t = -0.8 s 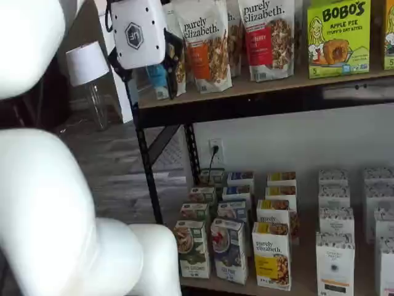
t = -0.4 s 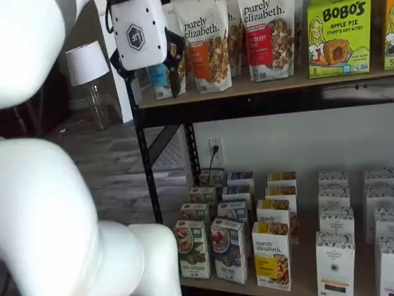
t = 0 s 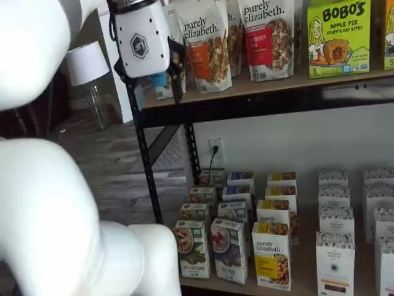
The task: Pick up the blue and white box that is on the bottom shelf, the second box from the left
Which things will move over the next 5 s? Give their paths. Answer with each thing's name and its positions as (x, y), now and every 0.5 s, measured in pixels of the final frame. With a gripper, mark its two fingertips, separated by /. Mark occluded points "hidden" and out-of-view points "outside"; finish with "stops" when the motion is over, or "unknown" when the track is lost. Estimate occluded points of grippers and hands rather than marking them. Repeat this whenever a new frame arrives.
gripper: (142, 104)/(176, 98) (150, 121)/(183, 117) (161, 147)/(192, 146) (168, 168)/(198, 169) (175, 188)/(203, 190) (177, 204)/(205, 206) (181, 213)/(208, 214) (185, 221)/(211, 221) (195, 224)/(220, 223) (200, 228)/(224, 229) (203, 229)/(226, 230)

